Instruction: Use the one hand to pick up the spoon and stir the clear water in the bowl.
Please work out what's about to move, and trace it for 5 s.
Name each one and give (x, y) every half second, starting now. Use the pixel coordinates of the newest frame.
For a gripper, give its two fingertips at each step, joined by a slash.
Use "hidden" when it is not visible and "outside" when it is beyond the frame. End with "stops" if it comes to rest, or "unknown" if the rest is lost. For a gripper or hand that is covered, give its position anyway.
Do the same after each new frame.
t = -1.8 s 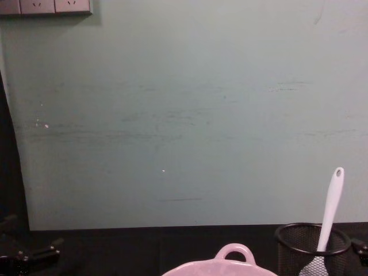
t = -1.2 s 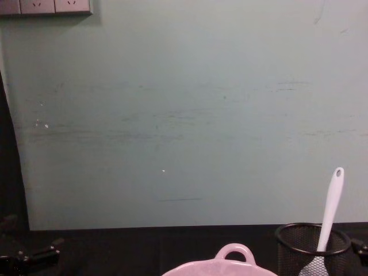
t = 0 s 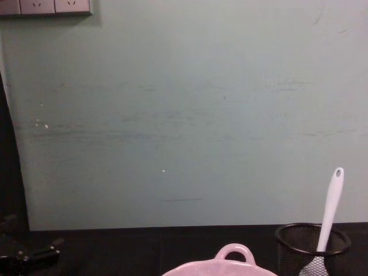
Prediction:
white silicone spatula: (324, 243) (324, 243) (324, 243) (324, 240) (324, 229) (325, 218) (324, 188) (323, 158) (303, 154) (252, 191) (218, 229)
robot's right gripper: outside (330, 187)/(360, 204) (318, 167)/(338, 193) (321, 169)/(336, 186) (330, 183)/(336, 189) (329, 157)/(332, 158) (324, 87)/(327, 87) (325, 77)/(329, 77) (320, 75)/(324, 75) (250, 114)/(253, 113) (216, 172)/(220, 170)

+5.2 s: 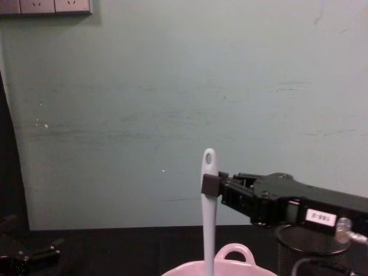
white silicone spatula: (209, 244) (215, 230) (242, 234) (201, 251) (219, 244) (237, 238) (211, 245) (198, 245) (224, 228) (234, 240) (189, 254)
robot's right gripper: (206, 182)/(210, 180) (210, 175)/(214, 173) (238, 175)/(242, 173) (199, 191)/(203, 188) (192, 182)/(195, 180) (235, 173)/(239, 171) (209, 193)/(212, 190) (182, 188)/(186, 186) (219, 174)/(223, 173) (229, 182)/(233, 180) (184, 195)/(188, 192)

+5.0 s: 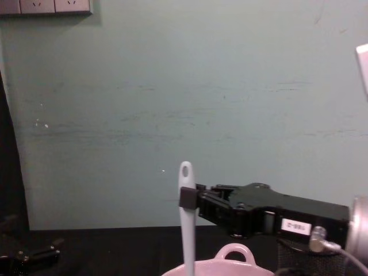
white silicone spatula: (189, 254) (207, 238) (219, 238) (225, 245) (220, 239) (216, 233) (215, 239) (214, 248) (183, 246) (220, 230) (224, 246)
robot's right gripper: (184, 195)/(188, 192) (189, 187)/(193, 185) (232, 179)/(236, 177) (216, 190)/(219, 187) (180, 187)/(184, 185) (201, 180)/(205, 179) (231, 177)/(235, 175) (212, 190)/(216, 188) (178, 189)/(182, 187) (216, 176)/(220, 174) (219, 188)/(223, 186)

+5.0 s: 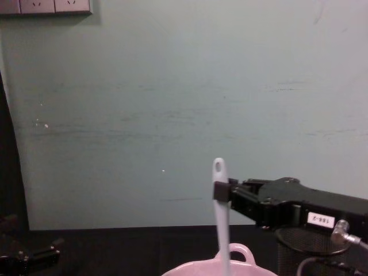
white silicone spatula: (224, 246) (188, 247) (208, 235) (223, 242) (187, 248) (194, 207) (207, 158) (229, 127) (277, 132) (292, 163) (306, 193)
robot's right gripper: (219, 188)/(223, 186) (177, 194)/(181, 191) (195, 181)/(199, 178) (227, 183)/(231, 181) (181, 189)/(186, 186) (185, 152)/(189, 150) (206, 92)/(210, 91) (229, 62)/(233, 61) (278, 72)/(282, 71) (312, 102)/(316, 103) (324, 141)/(328, 143)

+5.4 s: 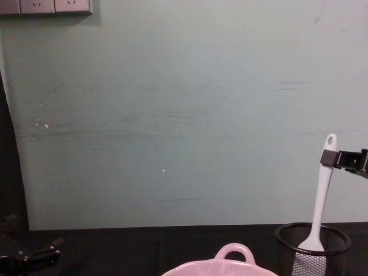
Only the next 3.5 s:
white silicone spatula: (317, 217) (316, 229) (317, 233) (324, 241) stops
robot's right gripper: (326, 156)/(329, 158) (323, 170)/(326, 172) (326, 175)/(329, 177) (327, 174)/(342, 184) (345, 195)/outside outside outside outside

